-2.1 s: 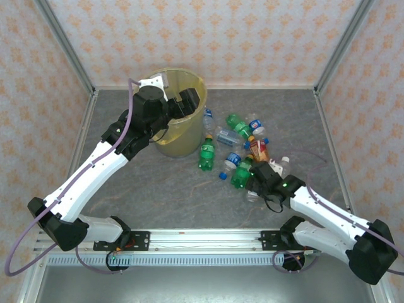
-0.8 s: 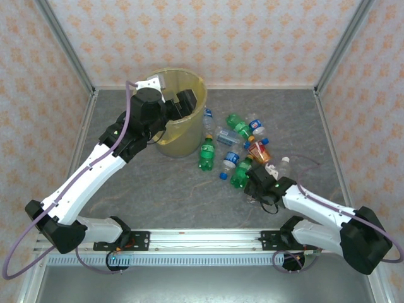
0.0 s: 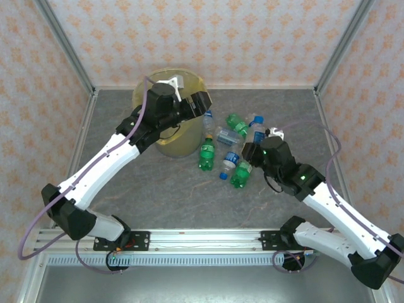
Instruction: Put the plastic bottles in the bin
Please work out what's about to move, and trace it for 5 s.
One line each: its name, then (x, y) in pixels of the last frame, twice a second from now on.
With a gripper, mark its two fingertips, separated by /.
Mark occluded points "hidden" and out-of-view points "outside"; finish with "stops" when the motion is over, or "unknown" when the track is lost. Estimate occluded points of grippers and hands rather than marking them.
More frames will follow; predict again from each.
clear water bottle with blue cap and blue-white label: (255, 137) (232, 130) (226, 133) (209, 120) (190, 104) (171, 88) (175, 98) (184, 113) (185, 116) (185, 116) hidden
robot's left gripper: (191, 104)/(207, 98) (204, 105)/(217, 101) (217, 114)/(227, 112) (221, 110)/(226, 109) (188, 83)/(193, 81) (147, 68)/(151, 65) (159, 77)/(166, 75) (159, 81)/(177, 75) (164, 83)/(187, 76) (186, 93)/(209, 89) (182, 102)/(205, 97)
robot's right gripper: (247, 146)/(257, 149) (228, 143)/(238, 142) (220, 144)/(231, 142) (218, 141)/(237, 138) (226, 136)/(251, 135) (226, 136)/(251, 137) (226, 137)/(251, 137) (227, 137)/(251, 138) (235, 135)/(260, 140) (258, 150)/(279, 161) (274, 167)/(290, 182)

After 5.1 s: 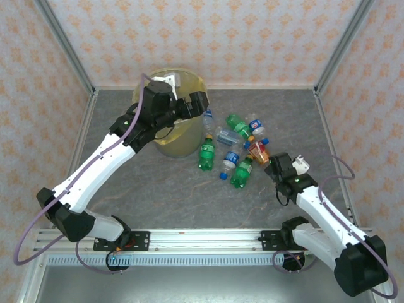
clear unlabelled bottle with white cap: hidden hidden (282, 171) (284, 164) (266, 152) (241, 139) (216, 127) (215, 124) (215, 122) (175, 91) (159, 91)
robot's left gripper: (181, 102)/(204, 97) (178, 101)/(200, 95) (178, 101)/(200, 95) (178, 101)/(201, 96) (176, 102)/(194, 92) (191, 101)/(203, 95) (202, 102)/(213, 99) (209, 105)/(216, 103) (208, 98)/(213, 97) (155, 66)/(160, 63) (142, 65)/(149, 64)
robot's right gripper: (274, 169)/(289, 183) (269, 171)/(282, 183) (267, 173)/(280, 185) (271, 171)/(282, 181) (271, 144)/(283, 150) (234, 134)/(247, 133) (211, 142)/(225, 137) (211, 141)/(224, 136) (213, 138)/(240, 132) (222, 135)/(249, 133) (221, 137)/(248, 134)

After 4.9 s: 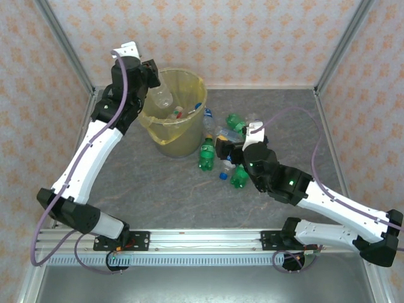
clear unlabelled bottle with white cap: (158, 89) (163, 103) (167, 109) (171, 113) stops
robot's left gripper: (142, 64)/(148, 62) (146, 75)/(165, 73) (150, 75)/(176, 73) (158, 81)/(184, 79) (156, 92)/(182, 90) (156, 92)/(181, 90) (158, 93)/(183, 90) (158, 93)/(183, 90) (157, 93)/(182, 90) (157, 93)/(182, 90) (153, 94)/(177, 90)
robot's right gripper: (222, 136)/(248, 134) (222, 136)/(249, 134) (230, 132)/(257, 134) (247, 142)/(268, 150) (260, 145)/(278, 155) (252, 149)/(267, 158) (253, 158)/(266, 165) (256, 159)/(264, 164) stops

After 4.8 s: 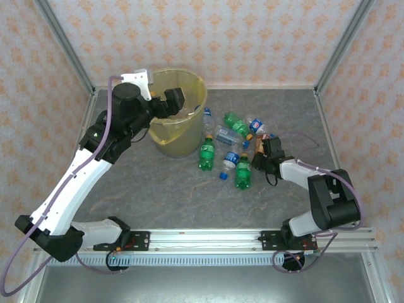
orange tea bottle with red label: (261, 148) (264, 139) (241, 118) (211, 118) (208, 119) (197, 105) (175, 90) (166, 99) (172, 116) (177, 118) (177, 118)
robot's left gripper: (154, 93)/(179, 90) (157, 98)/(180, 93) (187, 94)/(202, 90) (199, 101)/(212, 99) (200, 103)/(214, 103) (202, 99)/(211, 98) (152, 65)/(163, 60) (156, 86)/(175, 82) (151, 81)/(176, 76) (150, 76)/(173, 68) (148, 79)/(171, 72)
robot's right gripper: (256, 161)/(262, 164) (258, 153)/(264, 155) (237, 136)/(243, 136) (211, 138)/(217, 137) (208, 136)/(214, 135) (202, 135)/(228, 131) (225, 123)/(252, 124) (237, 126)/(262, 130) (239, 129)/(262, 137) (252, 126)/(271, 136) (258, 118)/(274, 129)

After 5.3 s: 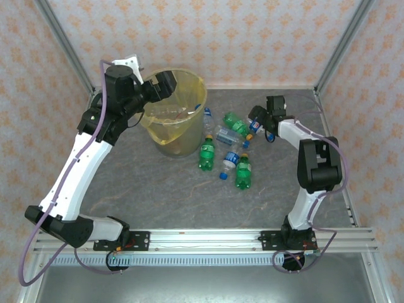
clear Pepsi bottle with blue cap: (258, 127) (255, 129) (255, 129) (256, 130) (257, 131) (257, 130) (255, 116) (247, 103) (221, 101) (209, 99) (201, 91)
robot's left gripper: (146, 83)/(170, 76) (145, 84)/(168, 77) (146, 85)/(170, 77) (147, 87)/(170, 79) (145, 89)/(168, 81) (145, 89)/(168, 81) (147, 89)/(168, 81) (172, 81)/(187, 73) (198, 86)/(213, 80) (206, 92)/(217, 89) (196, 79)/(206, 76)
robot's right gripper: (254, 115)/(270, 125) (250, 119)/(265, 126) (252, 129)/(266, 136) (253, 139)/(264, 144) (251, 142)/(261, 147) (254, 144)/(260, 147) (257, 140)/(262, 142) (246, 120)/(252, 120) (222, 122)/(228, 120) (215, 123)/(221, 121) (209, 123)/(235, 116)

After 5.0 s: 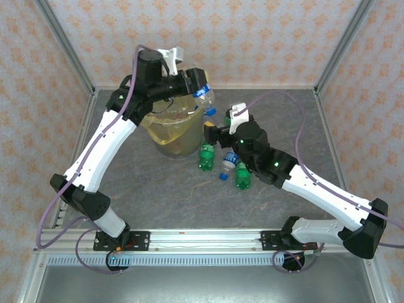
clear unlabelled bottle with white cap: (169, 112) (169, 112) (169, 112) (168, 113) (168, 114) (168, 114) (166, 114) (162, 115) stops
clear Pepsi bottle with blue cap: (201, 91) (155, 68) (156, 73) (174, 102) (175, 107) (175, 107) (173, 108) (169, 109) stops
robot's left gripper: (195, 79)/(205, 76) (136, 54)/(150, 49) (145, 64)/(160, 62) (145, 67)/(170, 65) (144, 71)/(170, 66) (139, 78)/(164, 70) (130, 88)/(154, 78) (131, 89)/(156, 80) (131, 90)/(155, 80) (131, 91)/(155, 82) (144, 94)/(167, 85)
robot's right gripper: (209, 123)/(235, 116) (217, 121)/(244, 116) (219, 120)/(246, 116) (224, 121)/(251, 119) (227, 118)/(253, 118) (219, 110)/(232, 112) (203, 106)/(215, 109) (199, 114)/(211, 117) (197, 119)/(210, 122) (198, 121)/(208, 123) (208, 106)/(218, 109)

